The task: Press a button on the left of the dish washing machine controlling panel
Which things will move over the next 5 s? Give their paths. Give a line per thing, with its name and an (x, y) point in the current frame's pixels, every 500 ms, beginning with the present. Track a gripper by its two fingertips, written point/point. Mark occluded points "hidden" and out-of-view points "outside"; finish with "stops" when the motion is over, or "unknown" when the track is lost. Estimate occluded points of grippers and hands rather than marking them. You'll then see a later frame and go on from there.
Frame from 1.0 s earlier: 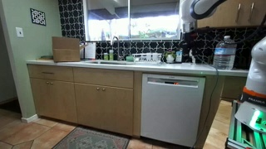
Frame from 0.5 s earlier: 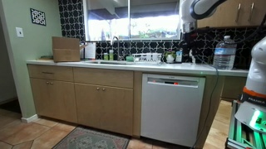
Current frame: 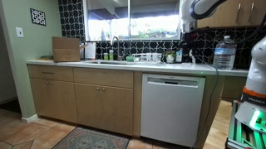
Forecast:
gripper: (194, 56)/(188, 59) (194, 55)/(188, 59) (186, 58)/(182, 65) (181, 63)/(179, 72) (177, 68)/(176, 77) (171, 74)/(169, 82) (169, 75)/(167, 83) (168, 75)/(166, 83) (162, 79)/(161, 84) (159, 82)/(159, 82) (159, 81)/(159, 81)

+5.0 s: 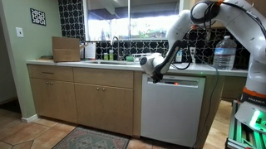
gripper: (159, 81)/(159, 81) (160, 81)/(160, 81) (159, 82)/(159, 82) (159, 82)/(159, 82) (158, 82)/(158, 82) (158, 82)/(158, 82) (158, 82)/(158, 82) (159, 82)/(159, 82) (161, 80)/(161, 80) (164, 75)/(164, 78) (166, 70)/(164, 75)

